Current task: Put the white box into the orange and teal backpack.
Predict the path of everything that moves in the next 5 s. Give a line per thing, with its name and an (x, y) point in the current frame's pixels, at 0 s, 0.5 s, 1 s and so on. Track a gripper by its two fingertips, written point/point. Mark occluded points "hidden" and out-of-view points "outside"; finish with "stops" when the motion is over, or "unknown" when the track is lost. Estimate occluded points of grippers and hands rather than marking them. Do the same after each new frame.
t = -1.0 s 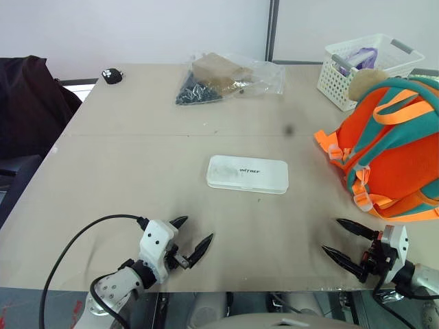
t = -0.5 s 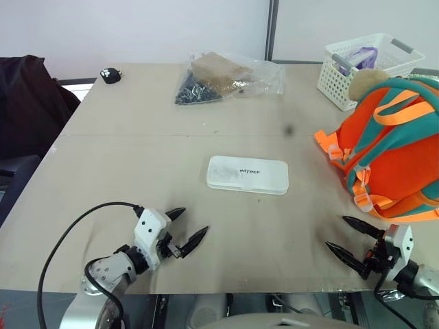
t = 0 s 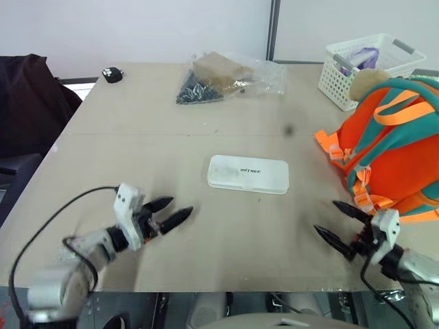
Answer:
white flat box: (248, 174) (249, 175) (254, 177) (258, 181) (257, 185) (248, 178) (254, 176) (240, 161) (238, 156) (238, 140) (236, 113)
orange and teal backpack: (398, 149) (398, 149) (397, 149) (395, 149) (392, 147) (398, 151) (401, 153) (397, 149) (399, 142) (382, 135) (352, 130)
tan plush zipper charm: (368, 87) (368, 87) (368, 87) (365, 86) (361, 86) (368, 90) (373, 91) (366, 89) (377, 85) (350, 88) (297, 96)
left gripper: (174, 197)/(193, 207) (210, 163)/(206, 165) (230, 162)/(224, 168) (230, 170)/(225, 176) (231, 183)/(226, 186) (237, 180)/(233, 183) (245, 183)/(239, 188) (235, 169)/(231, 174) (234, 165)/(230, 170) (233, 152)/(229, 157) (231, 132)/(228, 136)
right gripper: (313, 225)/(333, 201) (295, 185)/(314, 165) (292, 171)/(295, 167) (313, 177)/(316, 174) (297, 189)/(300, 186) (289, 186)/(292, 182) (296, 183)/(301, 180) (345, 164)/(379, 165) (364, 104)/(381, 116) (359, 96)/(364, 106) (330, 109)/(336, 117)

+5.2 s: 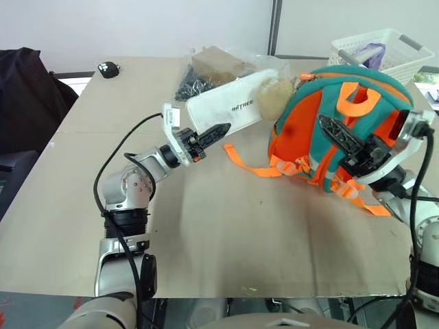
white flat box: (235, 103) (244, 102) (264, 114) (288, 112) hidden hidden hidden hidden hidden hidden hidden
tan plush zipper charm: (276, 99) (287, 103) (290, 120) (291, 118) (281, 118) (290, 113) (282, 118) (273, 113) (257, 104) (246, 120) (249, 154)
left gripper: (230, 124)/(227, 128) (235, 125)/(231, 129) (251, 136)/(248, 135) (292, 126)/(289, 123) (295, 113)/(287, 101) (281, 99)/(263, 86) (289, 89)/(275, 84) (284, 102)/(267, 97) (266, 99)/(254, 98) (254, 117)/(246, 116) (254, 160)/(243, 150)
right gripper: (318, 114)/(325, 121) (319, 120)/(325, 125) (318, 121)/(324, 126) (312, 119)/(318, 125) (305, 121)/(311, 126) (306, 120)/(312, 126) (305, 122)/(312, 127) (305, 122)/(312, 127) (308, 119)/(315, 124) (314, 114)/(320, 120) (320, 120)/(331, 127)

